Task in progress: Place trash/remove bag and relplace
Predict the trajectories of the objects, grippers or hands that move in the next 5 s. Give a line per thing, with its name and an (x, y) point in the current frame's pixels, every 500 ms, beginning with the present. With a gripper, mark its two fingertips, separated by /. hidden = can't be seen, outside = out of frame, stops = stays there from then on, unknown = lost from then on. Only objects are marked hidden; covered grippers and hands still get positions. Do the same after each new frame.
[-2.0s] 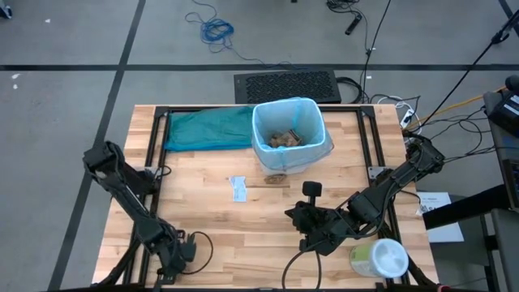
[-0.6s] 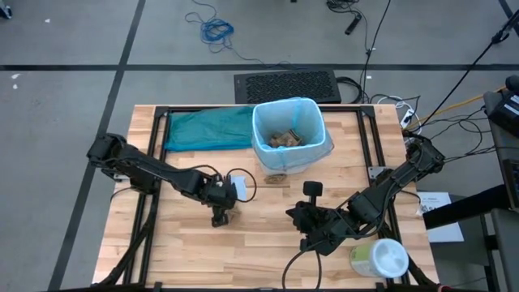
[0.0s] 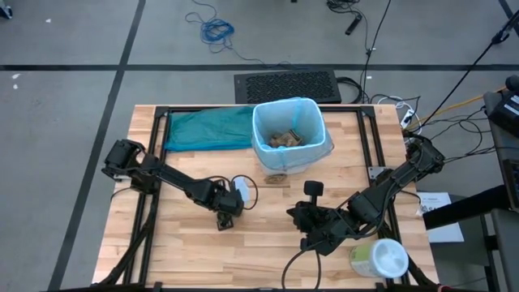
crumpled brown paper: (228, 213) (235, 195) (255, 162) (271, 141) (285, 128) (286, 140) stops
white paper wrapper: (240, 188) (240, 188) (239, 188) (239, 188) (239, 188) (239, 188) (240, 189) (244, 193) (248, 198) (251, 202) (251, 202)
robot's left gripper: (226, 202)/(228, 210) (231, 199)/(231, 200) (257, 141)/(257, 141) (280, 127)/(281, 131) (285, 120)/(286, 130) (275, 114)/(276, 124) (235, 139)/(235, 139) (235, 173)/(235, 173) (237, 180)/(237, 180) (246, 195)/(246, 195) (247, 195)/(247, 195)
robot's right gripper: (288, 211)/(288, 211) (288, 211)/(288, 211) (287, 209)/(287, 209) (287, 209)/(287, 209) (287, 208)/(287, 208) (287, 207)/(287, 207) (287, 206)/(287, 206) (284, 221)/(284, 221) (280, 219)/(280, 219) (278, 218)/(278, 218) (259, 223)/(258, 218)

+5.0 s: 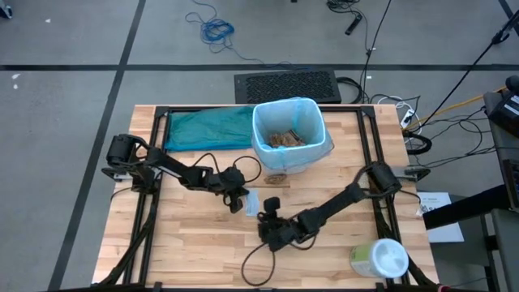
white paper wrapper: (251, 202) (252, 202) (253, 201) (255, 200) (257, 188) (261, 170) (272, 149) (284, 129) (293, 140) (300, 140) (299, 139)
robot's left gripper: (247, 195)/(247, 195) (247, 194)/(247, 194) (247, 194)/(247, 194) (253, 199)/(253, 199) (257, 194)/(257, 194) (258, 177)/(258, 177) (253, 192)/(253, 192) (250, 207)/(250, 207) (248, 198)/(248, 198) (242, 189)/(242, 189) (239, 193)/(239, 193)
robot's right gripper: (258, 222)/(258, 217) (255, 213)/(255, 208) (257, 205)/(257, 205) (256, 207)/(256, 207) (255, 199)/(255, 199) (268, 173)/(268, 173) (276, 154)/(276, 154) (287, 127)/(288, 127) (285, 147)/(291, 136) (294, 193)/(299, 179) (292, 202)/(298, 191)

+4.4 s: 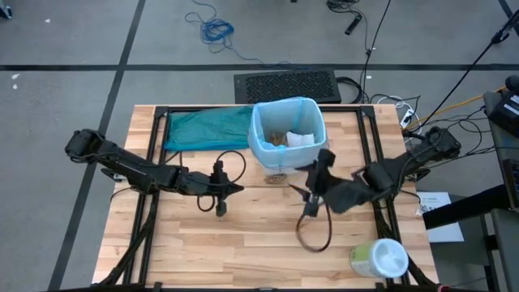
small brown paper scrap: (276, 178) (274, 178) (273, 178) (272, 178) (265, 187) (260, 194) (261, 193) (259, 196) (253, 201) (248, 206) (258, 167)
robot's right gripper: (290, 184)/(295, 169) (294, 213)/(299, 201) (282, 186)/(289, 177) (278, 183)/(283, 176) (270, 194)/(270, 194) (268, 201)/(271, 192) (264, 196)/(270, 185) (265, 195)/(267, 189) (264, 199)/(269, 188) (256, 204)/(256, 203) (254, 179)/(254, 179)

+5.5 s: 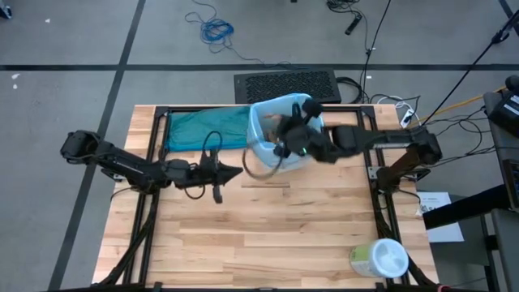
crumpled brown paper: (281, 138) (280, 136) (279, 135) hidden hidden (283, 183) (283, 183) (283, 183) (284, 183) (283, 183) (280, 181)
white paper wrapper: hidden hidden hidden hidden (307, 176) (303, 190) (302, 193) (302, 193) (303, 194) (301, 193) (297, 192)
small brown paper scrap: (273, 117) (276, 125) (277, 131) hidden hidden (281, 176) (281, 176) (281, 176) (282, 175) (281, 175) (277, 173)
white trash bin: (286, 132) (285, 130) (285, 131) (290, 146) (296, 160) (294, 176) (293, 179) (293, 179) (294, 180) (292, 179) (288, 176)
light blue bin liner: (286, 130) (285, 128) (285, 129) (290, 144) (295, 159) (293, 176) (292, 179) (292, 179) (293, 180) (291, 178) (287, 175)
robot's left gripper: (243, 171)/(243, 171) (243, 157)/(243, 157) (243, 156)/(243, 156) (244, 159)/(244, 159) (241, 160)/(241, 160) (238, 164)/(238, 164) (241, 166)/(241, 170) (255, 168)/(255, 170) (263, 169)/(261, 171) (252, 159)/(252, 159) (251, 151)/(251, 151)
robot's right gripper: (281, 117)/(281, 117) (286, 123)/(293, 113) (293, 109)/(304, 96) (286, 127)/(286, 126) (275, 166)/(275, 166) (272, 187)/(272, 186) (282, 167)/(282, 155) (285, 162)/(285, 146) (288, 161)/(288, 147) (303, 161)/(303, 160) (312, 189)/(312, 189)

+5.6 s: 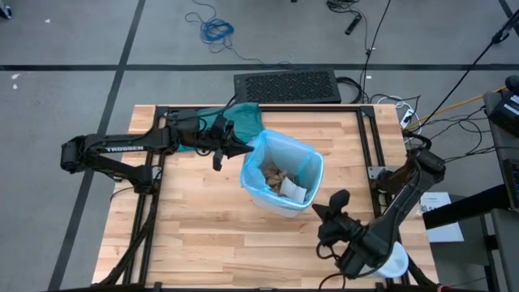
crumpled brown paper: (277, 180) (273, 178) (270, 175) (269, 176) (268, 176) (267, 176) (266, 176) (266, 176) (266, 175) (265, 175) (262, 172)
white paper wrapper: (293, 190) (290, 188) (287, 186) (286, 187) (285, 187) (285, 187) (285, 187) (285, 187) (285, 187) (283, 187) (280, 185)
small brown paper scrap: (272, 172) (269, 170) (266, 169) (266, 169) (265, 170) (263, 171) (263, 171) (263, 171) (263, 171) (261, 170) (259, 168)
white trash bin: (283, 173) (280, 171) (277, 169) (276, 170) (275, 171) (274, 172) (274, 172) (274, 172) (274, 172) (273, 171) (270, 169)
light blue bin liner: (281, 171) (279, 169) (276, 167) (275, 169) (274, 171) (273, 171) (273, 171) (274, 172) (274, 172) (272, 172) (269, 171)
robot's left gripper: (253, 150)/(253, 150) (253, 150)/(253, 150) (253, 150)/(253, 150) (249, 148)/(249, 148) (245, 146)/(245, 146) (242, 150)/(242, 150) (242, 152)/(242, 152) (242, 153)/(242, 153) (246, 154)/(246, 154) stops
robot's right gripper: (313, 205)/(314, 205) (310, 206)/(312, 197) (305, 195)/(305, 194) (304, 206)/(304, 206) (296, 178)/(296, 178) (311, 199)/(312, 197) (323, 208)/(323, 208) (317, 199)/(320, 196) (307, 192)/(311, 188) (302, 193)/(306, 190) (298, 194)/(304, 189)

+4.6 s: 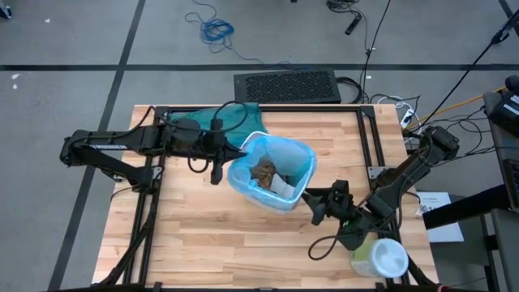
crumpled brown paper: (264, 174) (261, 172) (260, 171) (255, 171) (251, 172) (250, 174) stops
white paper wrapper: (282, 187) (280, 184) (277, 183) (272, 183) hidden hidden hidden hidden hidden hidden hidden
small brown paper scrap: (261, 170) (258, 168) (256, 168) (252, 168) (249, 169) (247, 171) stops
white trash bin: (272, 171) (269, 169) (267, 168) (262, 170) (254, 176) stops
light blue bin liner: (272, 172) (268, 170) (267, 170) (263, 169) (256, 166) (257, 167) (256, 169) stops
robot's left gripper: (246, 155)/(246, 155) (246, 156)/(246, 156) (245, 155)/(245, 155) (234, 142)/(234, 142) (230, 132)/(230, 132) (231, 137)/(231, 137) (229, 144)/(229, 144) (228, 150)/(228, 150) (227, 150)/(227, 150) (226, 141)/(226, 141) (226, 145)/(226, 145)
robot's right gripper: (301, 193)/(306, 190) (297, 192)/(303, 188) (297, 191)/(297, 191) (294, 176)/(294, 176) (281, 158)/(281, 158) (280, 166)/(283, 155) (297, 132)/(307, 121) (276, 141)/(277, 131) (263, 146)/(263, 145) (272, 145)/(272, 145) (275, 136)/(275, 130)

